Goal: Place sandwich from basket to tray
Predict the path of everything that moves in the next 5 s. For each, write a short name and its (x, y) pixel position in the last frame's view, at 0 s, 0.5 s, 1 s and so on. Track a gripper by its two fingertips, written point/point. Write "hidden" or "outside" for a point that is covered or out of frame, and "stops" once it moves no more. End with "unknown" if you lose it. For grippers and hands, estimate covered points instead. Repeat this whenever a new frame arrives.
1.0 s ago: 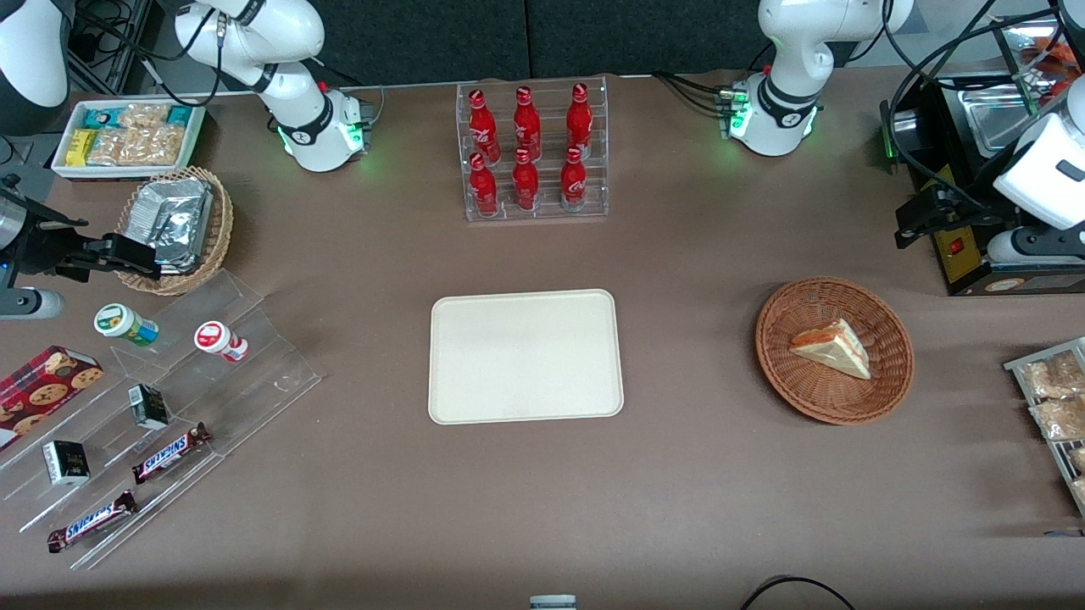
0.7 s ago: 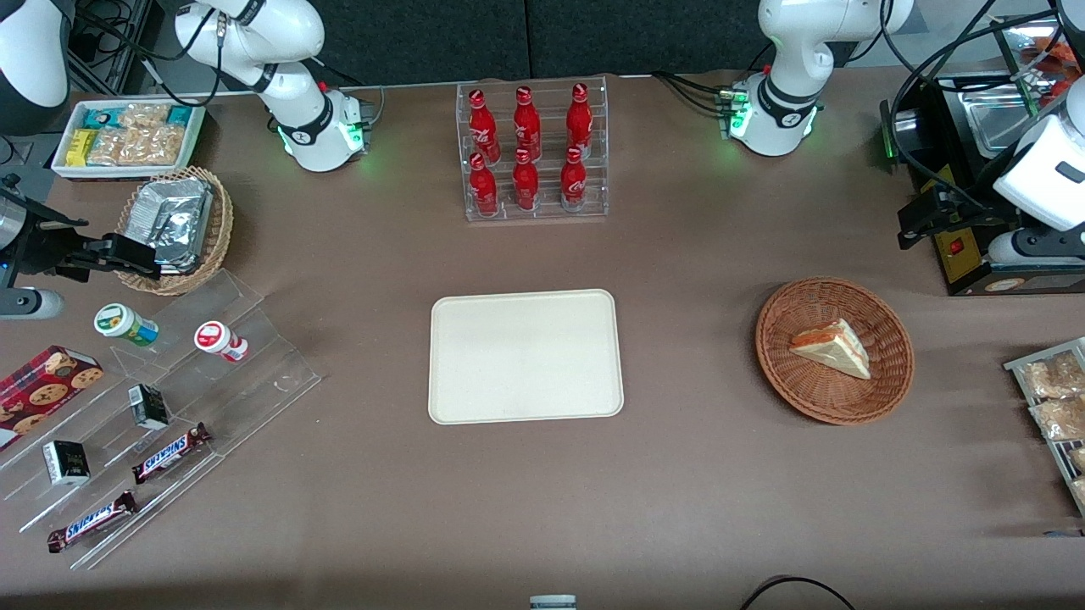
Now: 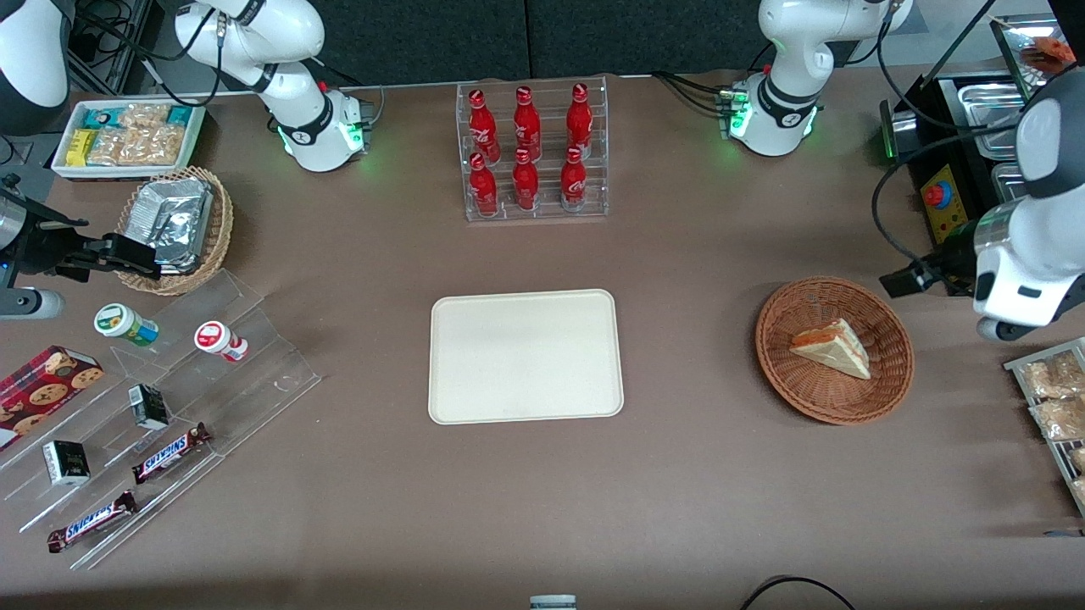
triangular sandwich: (834, 347) (834, 347) (834, 347) (834, 347) (834, 350) (818, 353) (724, 341) (617, 334) (591, 341) (565, 349) (546, 354)
gripper: (886, 283)/(937, 251) (860, 334)/(882, 288) (844, 347)/(857, 302) (826, 362)/(835, 319) (822, 359)/(827, 332) (819, 353)/(824, 337) (715, 333)/(720, 323) (584, 321)/(591, 314) (540, 334)/(550, 332) (547, 340)/(557, 339) (535, 341)/(558, 339)

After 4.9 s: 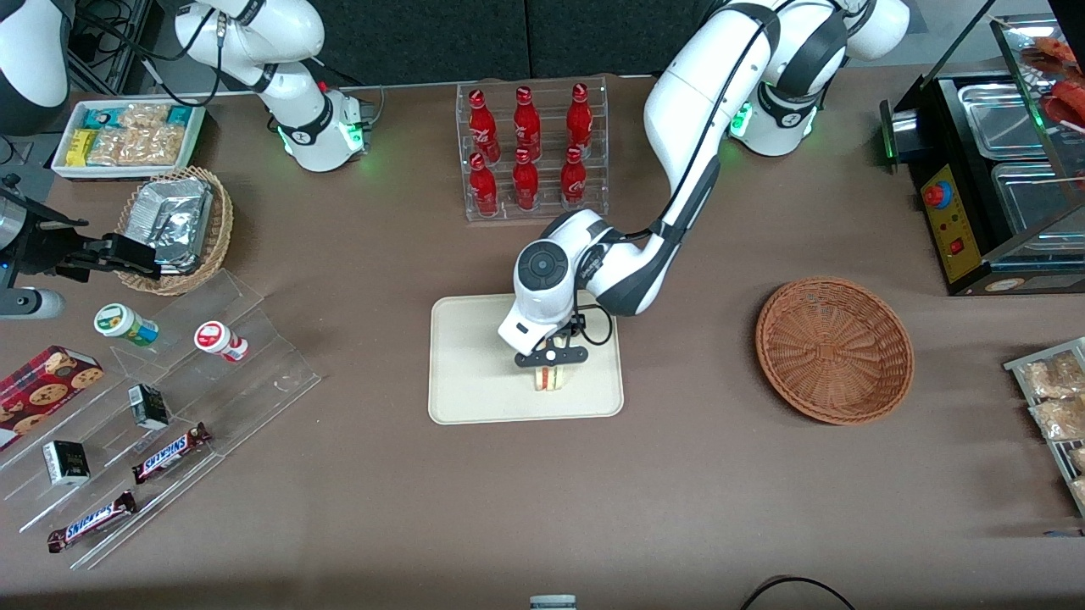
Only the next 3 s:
gripper: (541, 340)/(556, 339) (542, 325)/(589, 317) (627, 291)/(680, 282) (764, 263)/(820, 263) (870, 216)/(933, 217) (904, 187)/(976, 188) (900, 184)/(971, 184)

